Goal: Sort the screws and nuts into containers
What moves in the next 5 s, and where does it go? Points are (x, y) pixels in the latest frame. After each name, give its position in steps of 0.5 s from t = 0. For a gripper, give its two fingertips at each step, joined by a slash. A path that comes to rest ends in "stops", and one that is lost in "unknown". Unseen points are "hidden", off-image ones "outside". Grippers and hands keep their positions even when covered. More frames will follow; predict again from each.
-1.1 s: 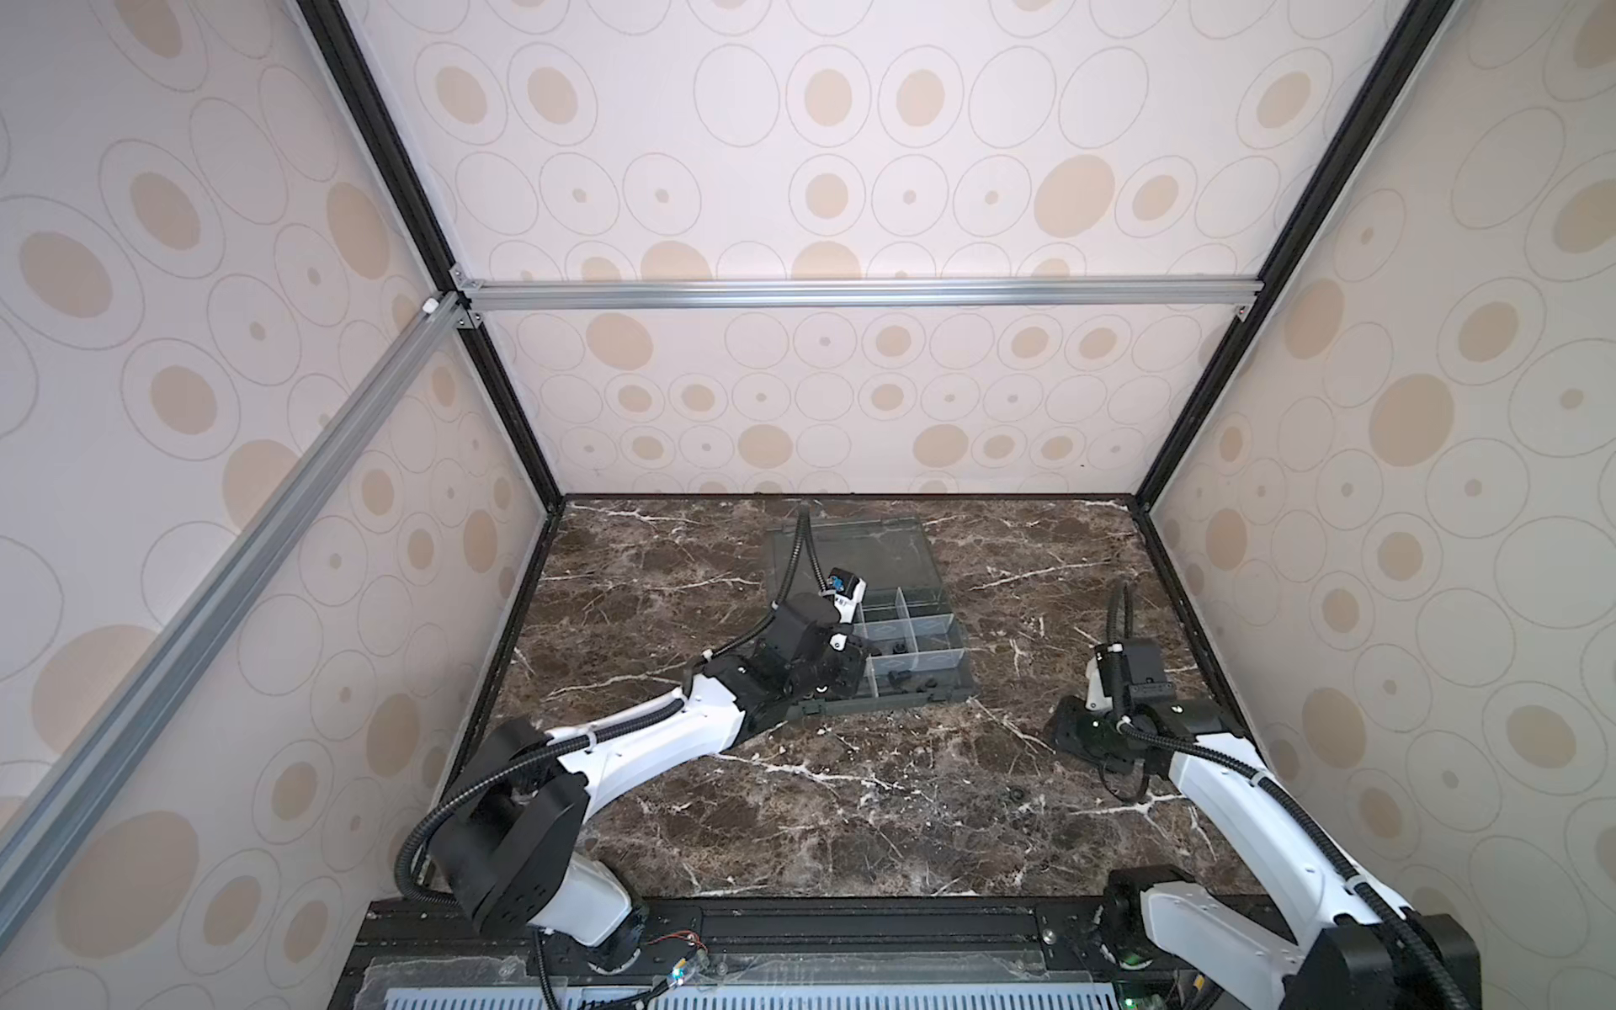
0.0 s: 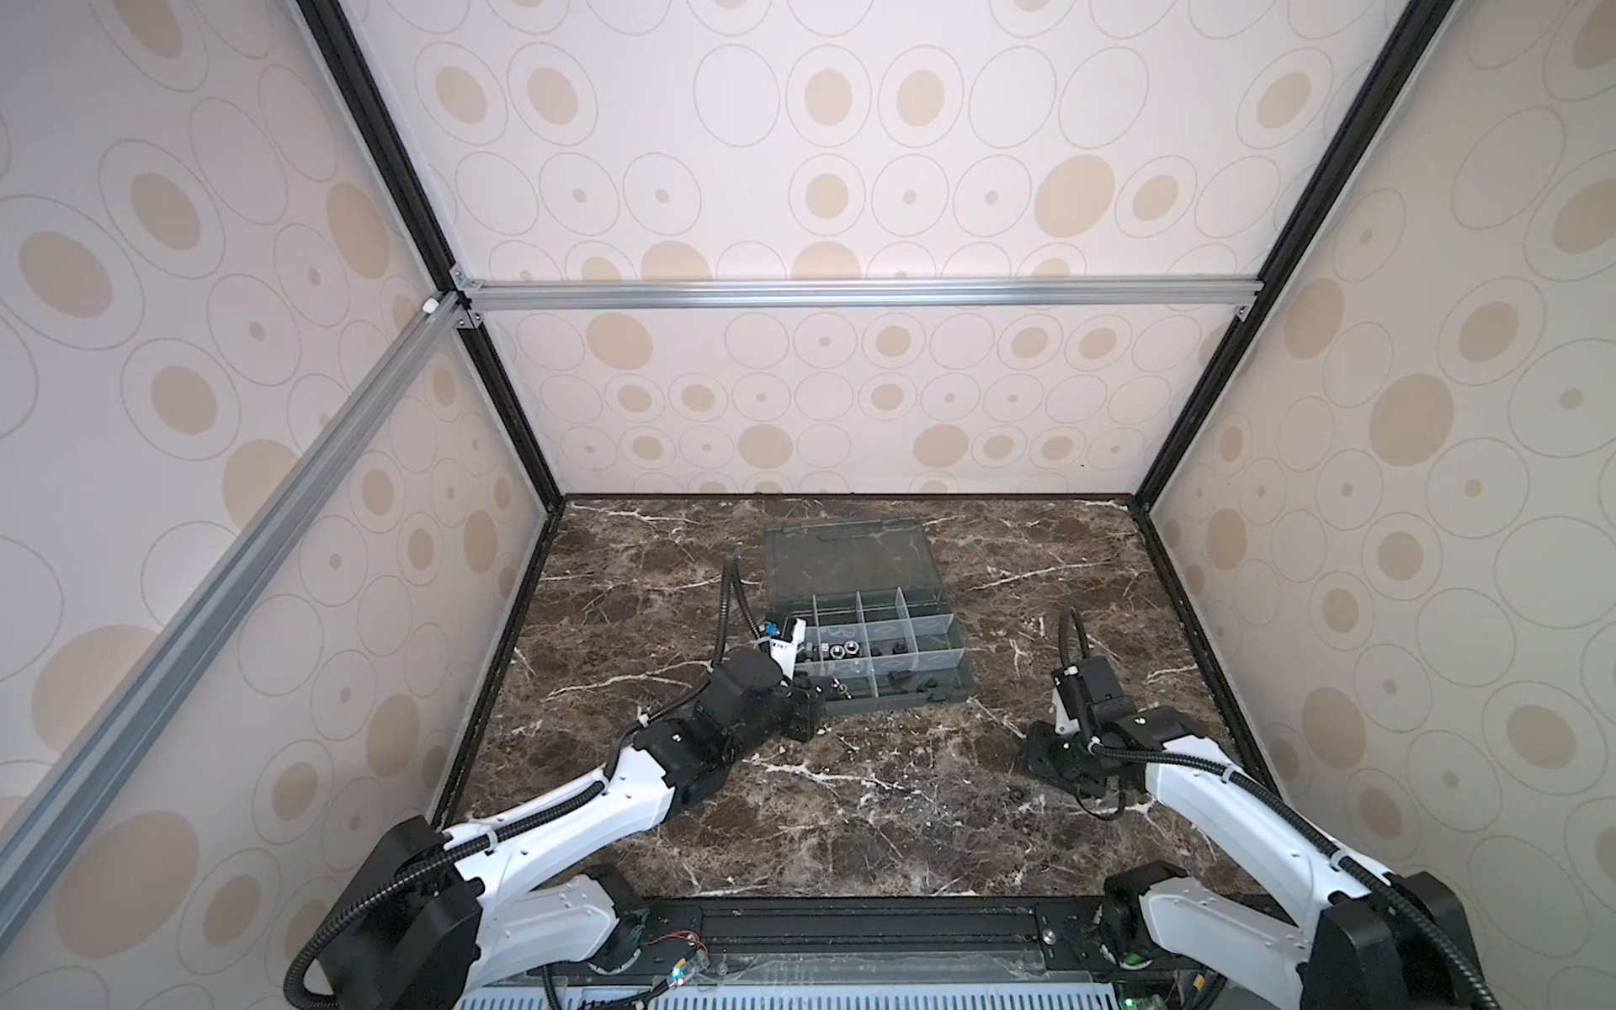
robot's left gripper: (809, 680)/(829, 683) (803, 679)/(822, 682) (798, 689)/(818, 692) (795, 694)/(814, 697) (793, 695)/(813, 698) (787, 691)/(807, 694) (781, 696)/(801, 699) (779, 696)/(800, 698) (749, 678)/(784, 680) (596, 660)/(665, 639) (597, 640)/(660, 625)
robot's right gripper: (1017, 761)/(1044, 772) (1010, 773)/(1039, 783) (1005, 791)/(1035, 798) (1009, 792)/(1026, 795) (999, 769)/(1011, 771) (923, 638)/(933, 639) (895, 630)/(905, 631) (884, 629)/(907, 631) (912, 618)/(939, 617) (1026, 618)/(1076, 619) (1066, 669)/(1134, 676)

